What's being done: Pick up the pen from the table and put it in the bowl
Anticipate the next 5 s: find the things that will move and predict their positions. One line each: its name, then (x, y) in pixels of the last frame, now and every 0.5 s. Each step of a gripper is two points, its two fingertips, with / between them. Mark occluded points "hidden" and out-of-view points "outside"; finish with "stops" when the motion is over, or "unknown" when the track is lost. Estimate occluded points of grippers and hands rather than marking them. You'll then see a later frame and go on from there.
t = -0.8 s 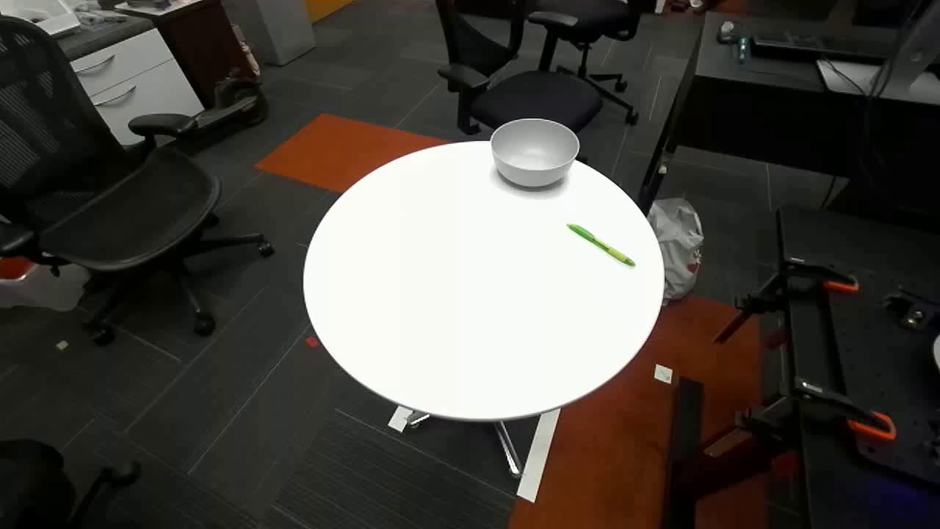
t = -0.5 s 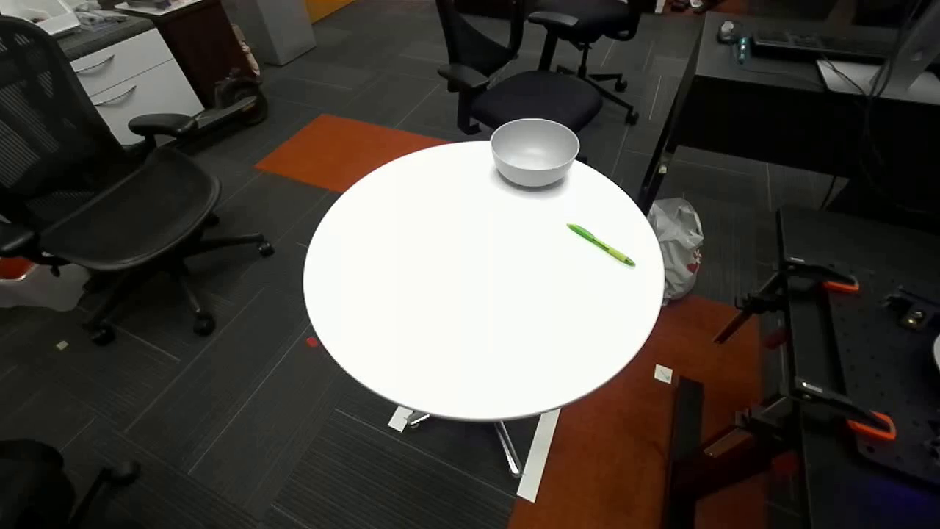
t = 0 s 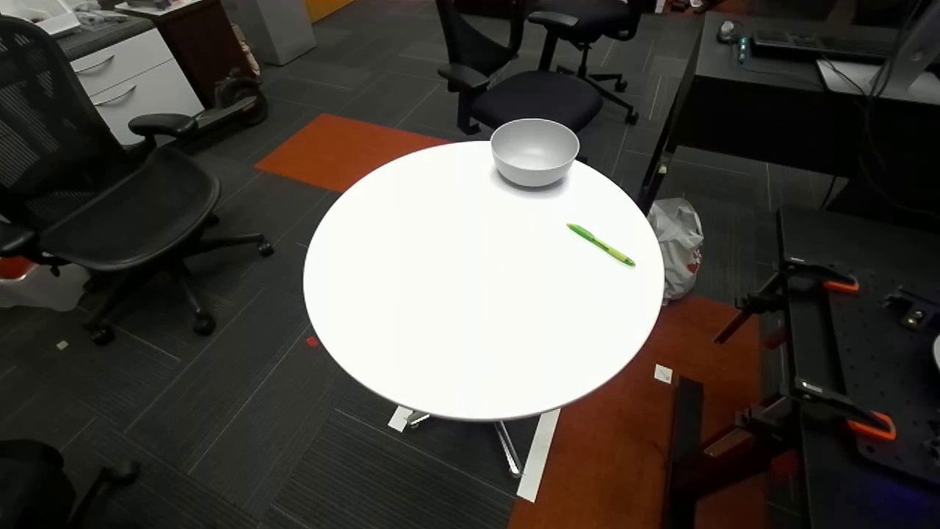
green pen: (602, 245) (602, 245) (602, 245) (602, 245) (602, 245) (602, 245) (602, 245) (602, 245) (591, 231) (580, 216) (571, 163)
gripper: outside (784, 54)/(762, 106) (742, 128)/(702, 169) (699, 153)/(658, 182) (671, 183)/(632, 212) (651, 207)/(614, 234) (634, 230)/(596, 255) (625, 241)/(593, 260) (603, 248)/(593, 253) (587, 230)/(582, 233) (577, 165)/(572, 167)

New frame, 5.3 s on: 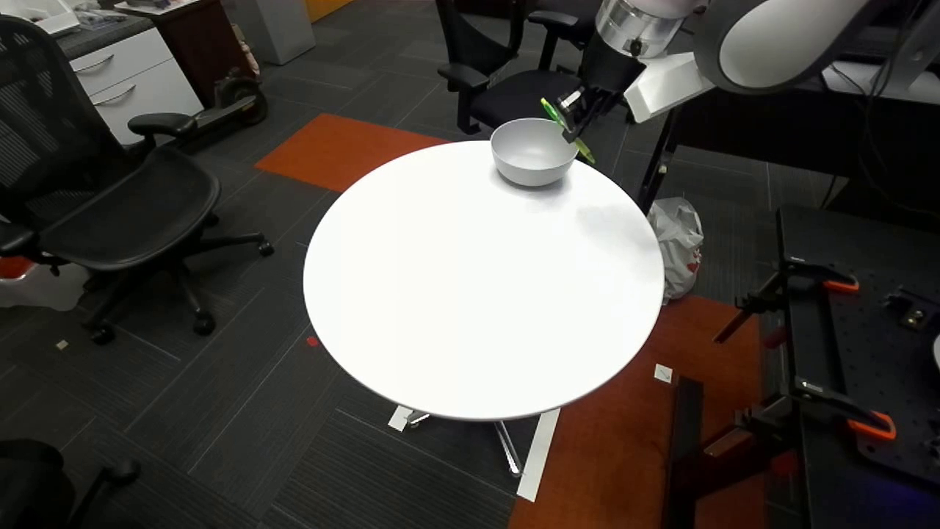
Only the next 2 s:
green pen: (567, 129) (558, 92) (551, 90) (546, 112) (535, 143)
gripper: (573, 135)/(568, 137) (564, 93)/(559, 95) (557, 93)/(552, 95) (552, 112)/(547, 113) (557, 112)/(533, 121)

